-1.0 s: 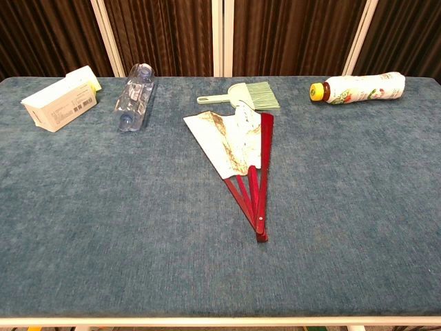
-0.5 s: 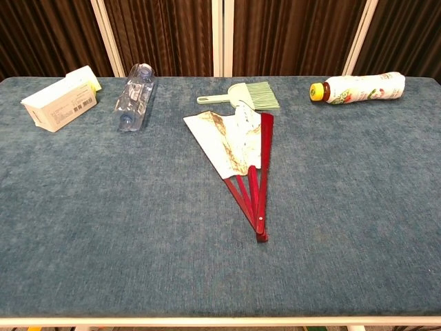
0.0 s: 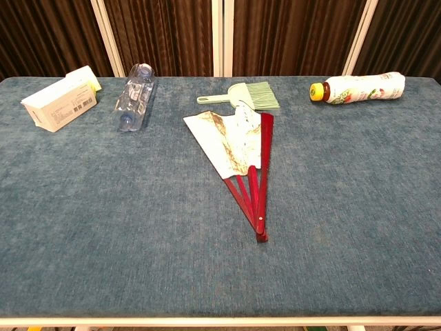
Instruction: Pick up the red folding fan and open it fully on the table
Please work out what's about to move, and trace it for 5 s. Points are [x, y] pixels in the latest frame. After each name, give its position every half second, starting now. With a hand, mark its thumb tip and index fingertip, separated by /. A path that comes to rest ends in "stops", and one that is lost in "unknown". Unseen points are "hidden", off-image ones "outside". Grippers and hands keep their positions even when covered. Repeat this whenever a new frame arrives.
red folding fan: [238, 155] [238, 155] [237, 155] [226, 153] [208, 143] [200, 93] [192, 20] [178, 13] [171, 14] [179, 30] [193, 56]
left robot hand: outside outside outside outside outside outside [67, 56]/[79, 4] [114, 53]/[102, 11] [141, 44]/[118, 15] [131, 52]/[109, 34] [105, 86]/[86, 70]
right robot hand: outside [325, 158]/[294, 116] [270, 166]/[252, 136] [253, 163]/[239, 144] [231, 135]/[221, 129] [224, 89]/[211, 79] outside outside outside [193, 1]/[190, 0] [251, 19]/[249, 16]

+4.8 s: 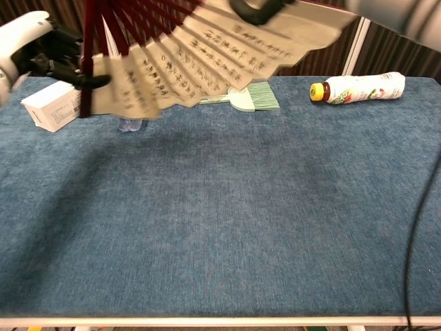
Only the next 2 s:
red folding fan: [189, 45] [198, 72] [210, 103] [241, 152] [245, 170]
clear plastic bottle: [135, 97] [131, 92] [127, 88] stops
left robot hand: [110, 79]/[92, 62] [98, 97]/[77, 82] [92, 117]/[72, 105] [112, 167]/[136, 101] [107, 185]/[143, 110]
right robot hand: [232, 2]/[233, 0] [280, 45]/[273, 39] [324, 93]/[311, 85] [355, 172]/[301, 95] [382, 184]/[331, 106]

